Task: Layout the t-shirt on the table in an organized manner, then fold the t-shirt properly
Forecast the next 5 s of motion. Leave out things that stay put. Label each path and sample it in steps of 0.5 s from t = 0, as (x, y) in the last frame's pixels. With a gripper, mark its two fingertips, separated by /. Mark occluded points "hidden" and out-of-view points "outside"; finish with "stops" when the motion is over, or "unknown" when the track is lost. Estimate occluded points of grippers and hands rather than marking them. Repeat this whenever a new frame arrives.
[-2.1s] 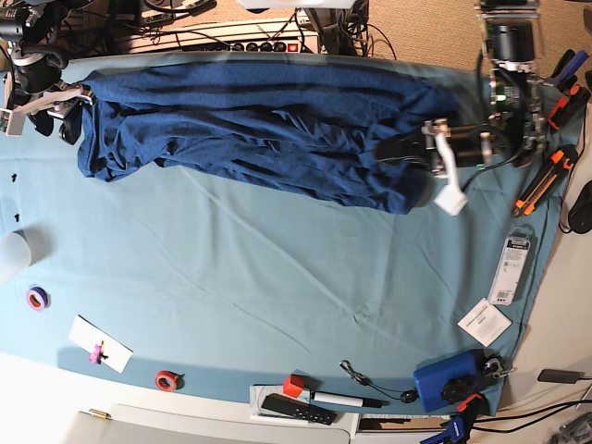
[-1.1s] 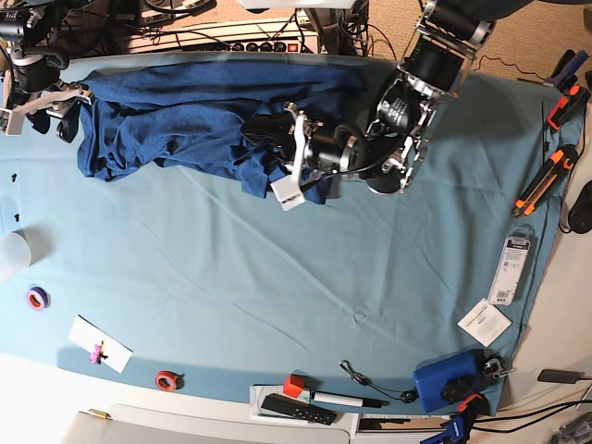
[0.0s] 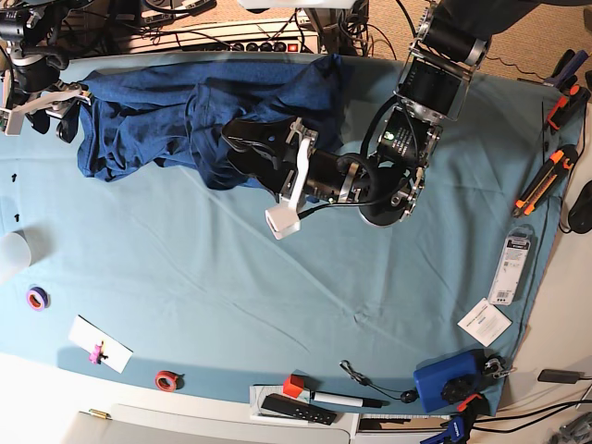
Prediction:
robot's left gripper: (233, 163)/(227, 140) (238, 180)/(234, 164) (330, 201)/(329, 200) (336, 156)/(335, 156) (281, 136)/(280, 135) (251, 113)/(251, 112) (279, 157)/(279, 156) (278, 121)/(278, 120) (305, 101)/(305, 99) (265, 95)/(265, 93) (235, 94)/(235, 93)

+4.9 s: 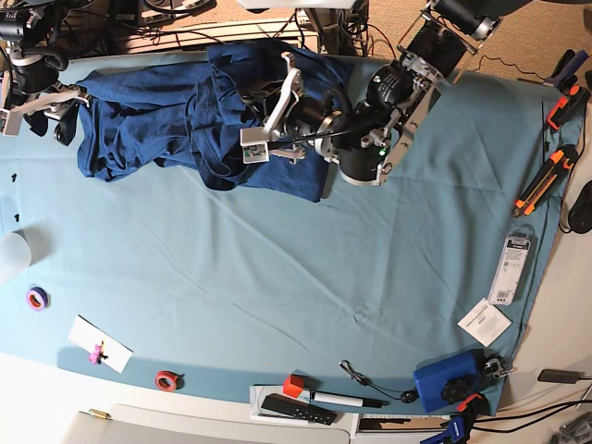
robot's left gripper: (239, 94)/(238, 93) (256, 115)/(255, 113) (283, 129)/(283, 128) (258, 110)/(258, 109) (205, 108)/(205, 107) (206, 138)/(205, 137) (248, 141)/(248, 140) (220, 135)/(220, 133) (192, 172)/(191, 170) (210, 199)/(210, 198) (246, 150)/(246, 149)

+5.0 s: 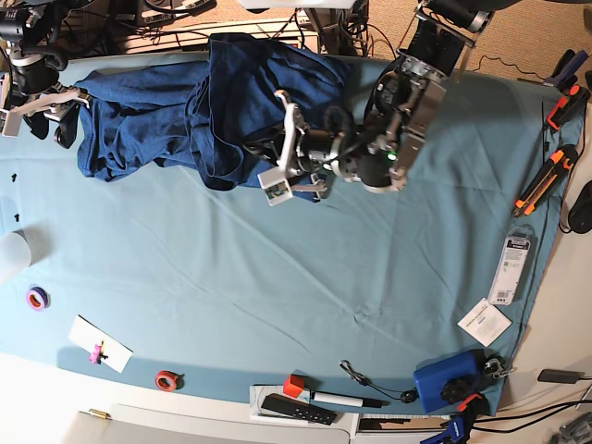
dark blue t-shirt: (217, 117) (217, 117) (217, 117) (217, 117) (217, 117) (220, 117) (222, 117) (227, 119) (250, 121) (265, 118) (265, 118)
robot's left gripper: (246, 150)/(246, 149) (195, 166)/(195, 165) (191, 204)/(190, 202) (272, 249)/(257, 230) (272, 249)/(257, 230) (272, 248)/(257, 230) (334, 242)/(319, 226) (397, 223)/(381, 210) (393, 206)/(377, 193) stops
robot's right gripper: (77, 138)/(55, 132) (77, 139)/(54, 132) (63, 149)/(39, 144) (61, 153)/(42, 143) (87, 135)/(76, 124) (126, 145)/(114, 139) (127, 138)/(126, 137) (131, 144)/(130, 145) (201, 150)/(198, 152) (261, 144)/(257, 146) (284, 168)/(279, 170)

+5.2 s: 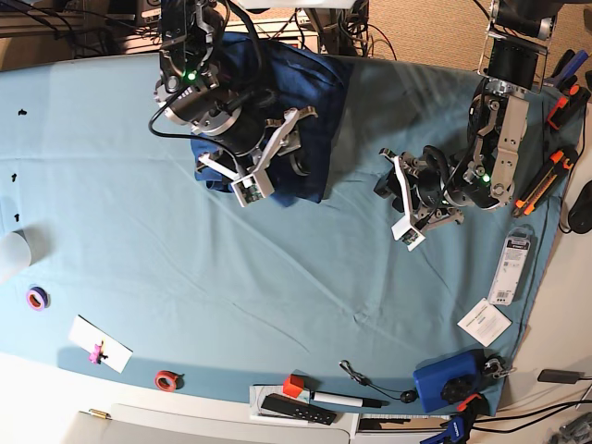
robot's right gripper: (310, 159)/(282, 172) (290, 154)/(260, 169) (212, 114)/(185, 115) (214, 100)/(187, 102) (246, 93)/(214, 100) (267, 82)/(258, 86) (306, 87)/(297, 93) (342, 63)/(325, 79) (339, 115)/(316, 131) (172, 176)/(138, 172) (168, 184)/(147, 175)

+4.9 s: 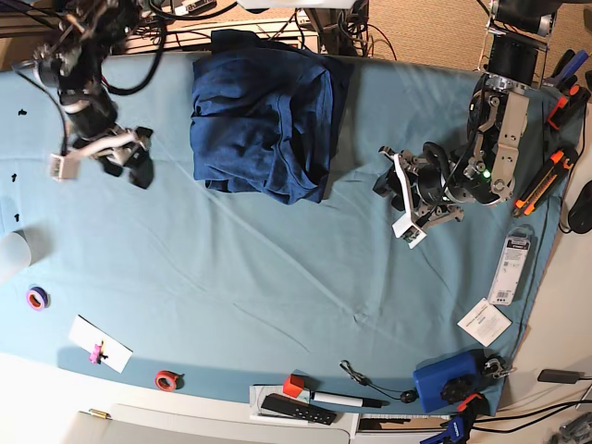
dark blue t-shirt: (265, 117) (265, 117) (267, 117) (268, 117) (268, 117) (268, 116) (268, 114) (252, 132) (190, 129) (146, 103) (143, 121)
robot's left gripper: (391, 205)/(376, 192) (391, 205)/(376, 192) (393, 206)/(377, 194) (374, 161)/(356, 144) (365, 104)/(352, 89) (338, 101)/(323, 87) (309, 80)/(306, 77) (306, 124)/(303, 120) (240, 145)/(237, 140) (180, 124)/(178, 119) (187, 171)/(185, 166)
robot's right gripper: (157, 178)/(133, 170) (202, 179)/(189, 169) (251, 173)/(241, 170) (248, 169)/(246, 169) (247, 169)/(245, 169) (247, 169)/(245, 169) (248, 171)/(246, 171) (224, 193)/(222, 192) (148, 181)/(147, 180) (88, 116)/(88, 115) (82, 120)/(82, 119)

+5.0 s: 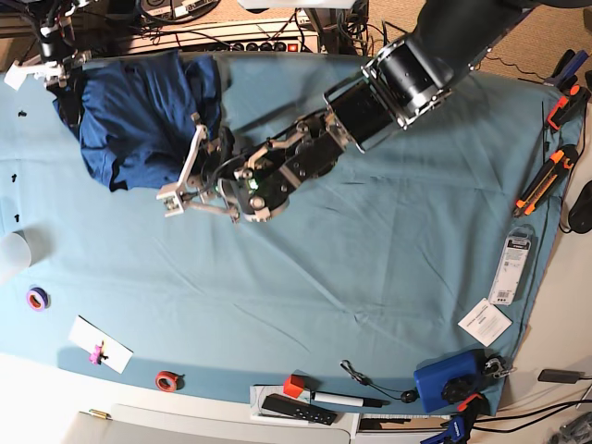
dark blue t-shirt: (143, 121) (141, 138) (146, 131) (145, 129) (150, 136) (153, 139) stops
robot's left gripper: (187, 171)/(185, 166) (185, 186)/(183, 180) (191, 187)/(189, 182) (188, 184)/(185, 179) (192, 195)/(183, 176) (208, 250)/(191, 221) (212, 243)/(196, 215) (180, 238)/(180, 237) (186, 151)/(186, 150) (167, 114)/(167, 113) (152, 138)/(151, 138)
robot's right gripper: (82, 120)/(82, 119) (80, 143)/(79, 142) (87, 122)/(87, 120) (86, 118)/(85, 116) (51, 134)/(44, 123) (35, 146)/(26, 134) (85, 164)/(83, 163) (42, 196)/(42, 196) (83, 144)/(83, 144) (125, 135)/(125, 135) (123, 116)/(123, 116)

